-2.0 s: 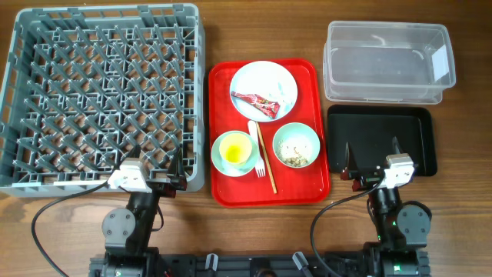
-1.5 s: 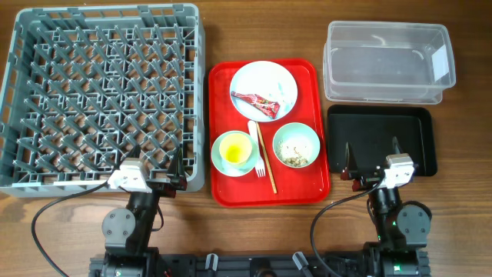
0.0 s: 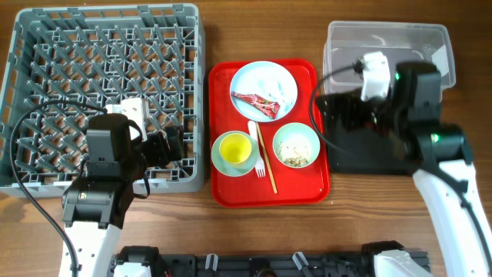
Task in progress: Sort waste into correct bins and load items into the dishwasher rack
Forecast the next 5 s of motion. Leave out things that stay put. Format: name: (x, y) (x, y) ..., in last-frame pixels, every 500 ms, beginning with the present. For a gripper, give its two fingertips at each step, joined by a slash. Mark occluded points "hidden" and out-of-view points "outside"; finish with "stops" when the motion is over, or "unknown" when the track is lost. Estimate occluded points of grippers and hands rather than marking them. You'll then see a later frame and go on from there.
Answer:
crumpled white napkin: (278, 92) (278, 92) (278, 92) (329, 80) (361, 72) stops
red wrapper: (258, 104) (258, 104) (258, 104) (258, 105) (260, 106) (262, 106) (281, 88) (335, 31) hidden hidden (375, 71)
robot's left gripper: (142, 134)/(181, 130) (121, 132)/(159, 120) (121, 135)/(160, 123) (122, 136)/(160, 123) stops
robot's right gripper: (317, 99)/(353, 92) (261, 55)/(293, 46) (271, 92)/(277, 91) (365, 35)/(372, 38) (268, 75)/(296, 67) (250, 112)/(274, 102) (267, 105)/(267, 105) (348, 24)/(376, 40) (286, 103)/(312, 106) (265, 139)/(281, 141) (272, 142)/(277, 143)

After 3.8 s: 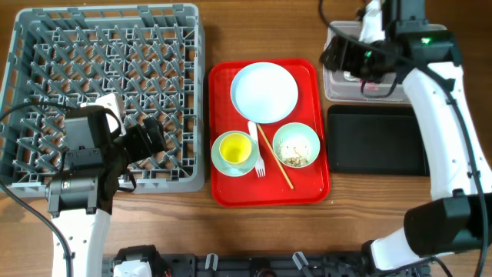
pale green bowl: (296, 145) (296, 145) (296, 145) (303, 141) (322, 134) (340, 126) (356, 119) (367, 115) (379, 111) (381, 97) (331, 94)
rice and food scraps: (294, 154) (294, 154) (294, 154) (303, 153) (325, 150) (347, 146) (362, 145) (366, 145) stops
robot's right gripper: (319, 62)/(346, 70) (264, 133)/(284, 135) (270, 140)/(277, 141) (274, 145)/(277, 145) (284, 115)/(285, 115) (339, 107)/(339, 107) (369, 107)/(369, 107) (394, 100)/(394, 100) (398, 94)/(398, 95) (401, 90)/(401, 90) (332, 85)/(332, 86)

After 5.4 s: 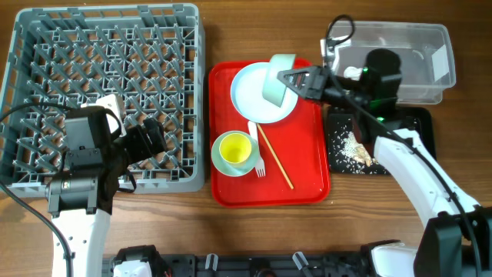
pale green bowl: (279, 80) (267, 89) (257, 95) stops
yellow cup: (235, 149) (235, 149) (235, 149) (236, 149) (238, 145) (247, 96) (239, 89) (235, 94) (229, 91) (200, 78) (149, 93)
robot's left gripper: (122, 139)/(160, 127) (122, 139)/(160, 127) (122, 140)/(160, 127) (123, 138)/(161, 125) (145, 138)/(181, 128) (187, 100)/(213, 101) (231, 91)/(230, 120) (233, 91)/(231, 117) (232, 94)/(231, 112) (192, 73)/(194, 77) (137, 103)/(149, 94)
robot's right gripper: (279, 75)/(279, 76) (263, 71)/(263, 71) (245, 107)/(250, 104) (248, 124)/(262, 118) (247, 148)/(247, 147) (281, 80)/(281, 80) (254, 91)/(254, 91) (250, 96)/(250, 96) (249, 95)/(251, 96) (280, 68)/(289, 74) (303, 90)/(317, 95)

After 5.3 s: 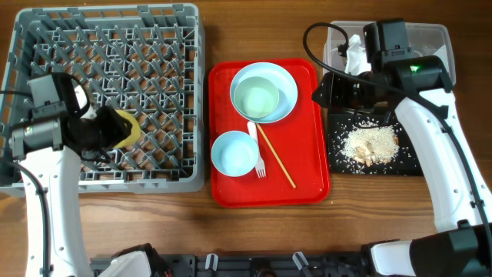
yellow cup: (123, 129) (125, 141) (126, 140) stops
light blue bowl: (234, 153) (234, 153) (234, 153) (234, 153) (234, 153) (234, 153) (233, 143) (190, 92) (163, 66) (154, 82) (147, 92)
robot's left gripper: (112, 139)/(128, 127) (114, 149)/(130, 138) (114, 149)/(130, 138) (106, 156)/(140, 134) (182, 104)/(220, 102) (252, 148)/(270, 154) (254, 155)/(255, 155) (199, 84)/(199, 84) (173, 63)/(173, 63) (141, 78)/(144, 69) (111, 90)/(116, 73)
robot's right gripper: (313, 97)/(329, 100) (314, 100)/(330, 104) (314, 104)/(331, 107) (312, 105)/(334, 109) (338, 96)/(374, 112) (355, 96)/(390, 117) stops

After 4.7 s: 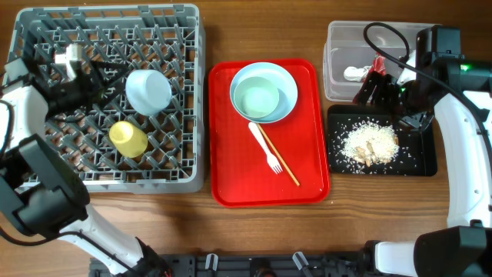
pale green bowl: (257, 95) (257, 95) (257, 95) (257, 94) (232, 40) (161, 22) (156, 33) (150, 45) (148, 49) stops
robot's left gripper: (125, 84)/(129, 69) (112, 81)/(128, 66) (236, 71)/(272, 80) (271, 102)/(271, 103) (246, 51)/(246, 51) (163, 17)/(163, 17) (166, 32)/(166, 32) (141, 38)/(142, 33) (104, 42)/(101, 24) (206, 67)/(238, 58) (267, 94)/(300, 103)
robot's right gripper: (355, 100)/(390, 120) (355, 100)/(390, 121) (355, 100)/(390, 121) (355, 100)/(390, 121) (355, 101)/(390, 122) (355, 103)/(390, 124) (355, 103)/(390, 124) (355, 105)/(390, 125) (355, 105)/(390, 126) (355, 106)/(391, 126) (362, 108)/(399, 130)

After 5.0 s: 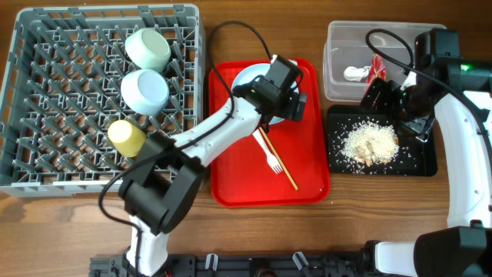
light blue plate: (265, 94) (265, 94) (252, 91) (225, 67) (193, 37) (192, 45) stops
white plastic fork: (265, 148) (265, 148) (263, 162) (263, 165) stops
wooden chopstick: (276, 155) (276, 155) (281, 146) stops
robot's left gripper: (267, 94)/(300, 103) (283, 116)/(292, 120) (277, 105)/(277, 105) (229, 33)/(229, 33) (198, 24)/(198, 24) (174, 29)/(201, 18) (199, 105)/(235, 92) (243, 161)/(275, 141) (253, 174)/(273, 162) (260, 170)/(265, 167) (262, 168)/(263, 168)

